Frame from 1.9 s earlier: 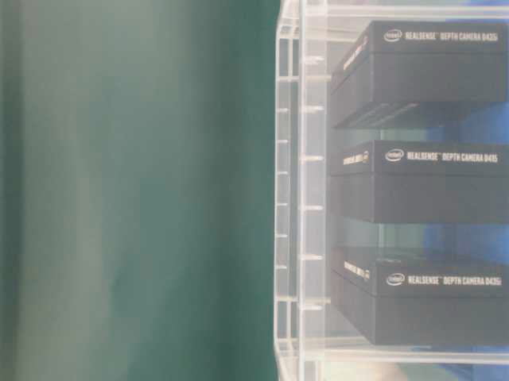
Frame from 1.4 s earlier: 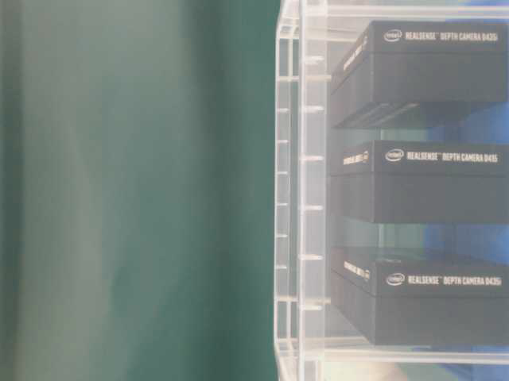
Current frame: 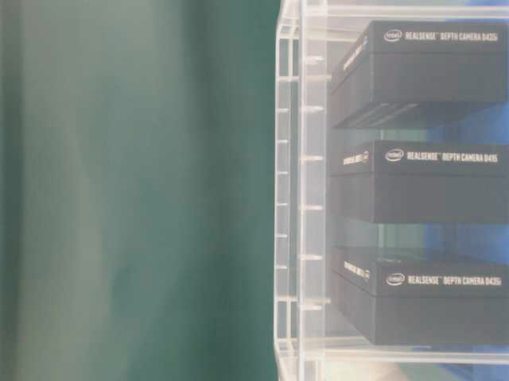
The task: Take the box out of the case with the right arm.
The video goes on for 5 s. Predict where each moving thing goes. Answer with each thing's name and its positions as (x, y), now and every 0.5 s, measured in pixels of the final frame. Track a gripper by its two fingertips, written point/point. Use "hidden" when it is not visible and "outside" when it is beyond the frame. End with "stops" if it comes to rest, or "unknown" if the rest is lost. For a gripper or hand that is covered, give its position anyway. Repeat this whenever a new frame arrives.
robot's right gripper: outside outside outside outside outside outside outside (220, 52)/outside (240, 206)/(250, 115) (242, 231)/(253, 140) (242, 231)/(253, 140)

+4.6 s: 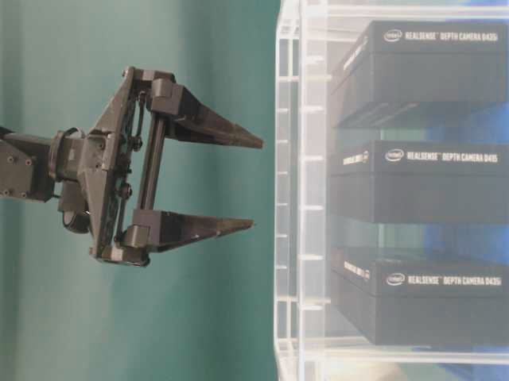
black RealSense D415 box: (419, 182) (419, 182) (419, 182) (419, 182) (419, 182) (419, 182) (419, 182) (419, 183) (419, 184) (410, 186) (354, 184)
robot's right gripper: (242, 231)/(253, 139) (242, 231)/(253, 140) (242, 231)/(253, 140) (242, 231)/(253, 140) (242, 231)/(253, 140) (245, 231)/(256, 140) (314, 232)/(320, 140) (361, 240)/(368, 146) (369, 242)/(376, 147) (373, 229)/(379, 158) (372, 228)/(378, 158)

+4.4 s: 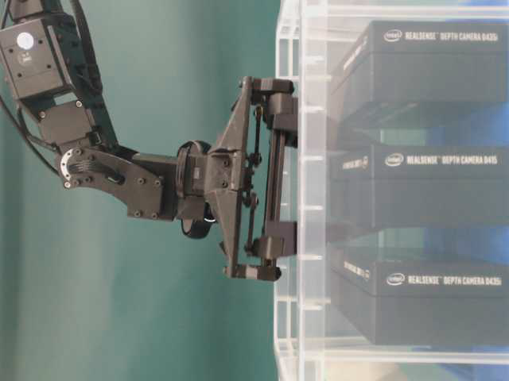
black RealSense D415 box: (419, 186) (363, 184) (306, 183) (250, 182) (228, 180) (210, 179) (210, 179) (210, 179) (193, 174) (171, 168) (128, 133)
robot's right gripper: (372, 234)/(378, 155) (372, 228)/(378, 158) (340, 226)/(344, 157) (223, 223)/(226, 155) (181, 218)/(184, 149) (181, 218)/(184, 149) (181, 218)/(184, 149) (181, 218)/(184, 149) (175, 224)/(179, 151) (140, 227)/(146, 135) (97, 213)/(109, 91)

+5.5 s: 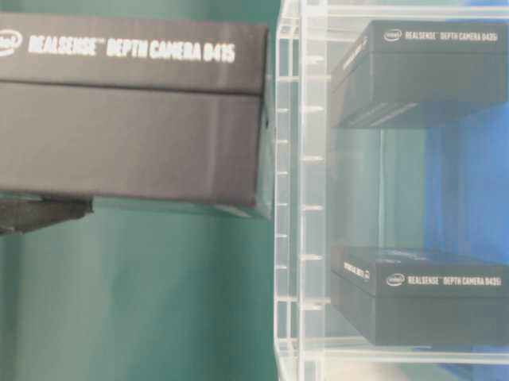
black RealSense D415 box: (118, 115) (222, 115) (449, 139) (487, 152) (487, 155) stops
robot's right gripper: (82, 201)/(93, 75) (159, 211)/(162, 82) (345, 225)/(350, 96) outside outside outside (361, 230)/(380, 47) (246, 217)/(258, 48) (248, 51)/outside outside outside

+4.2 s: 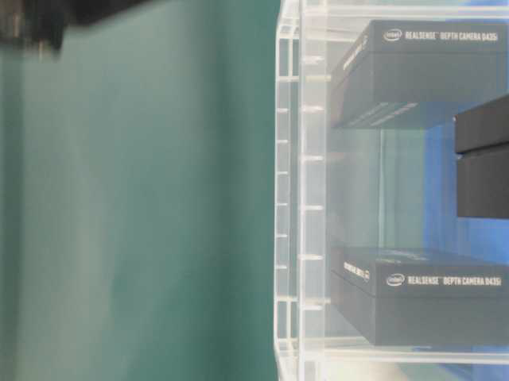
robot's right gripper: outside outside outside outside outside outside (225, 121)/(231, 32) (233, 288)/(247, 196) (260, 340)/(276, 242) (256, 344)/(275, 244) (256, 347)/(275, 247)

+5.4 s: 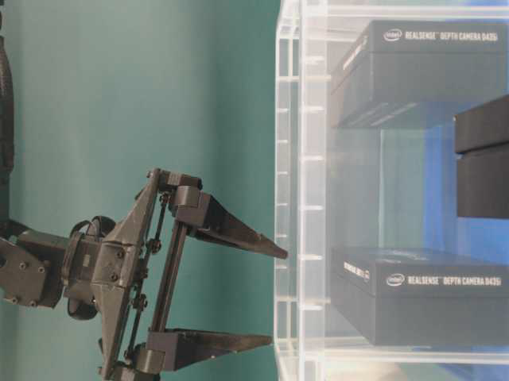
black RealSense D435i box: (420, 296) (420, 296) (420, 296) (420, 296) (420, 297) (412, 295) (374, 294) (335, 294) (208, 283) (197, 282) (191, 282)
robot's right gripper: (258, 347)/(277, 247) (259, 347)/(277, 247) (281, 342)/(297, 243) (336, 335)/(350, 238) (371, 344)/(384, 246) (377, 327)/(389, 253) (373, 326)/(384, 253) (289, 324)/(299, 252) (180, 313)/(192, 242) (168, 314)/(180, 243) (167, 314)/(179, 243)

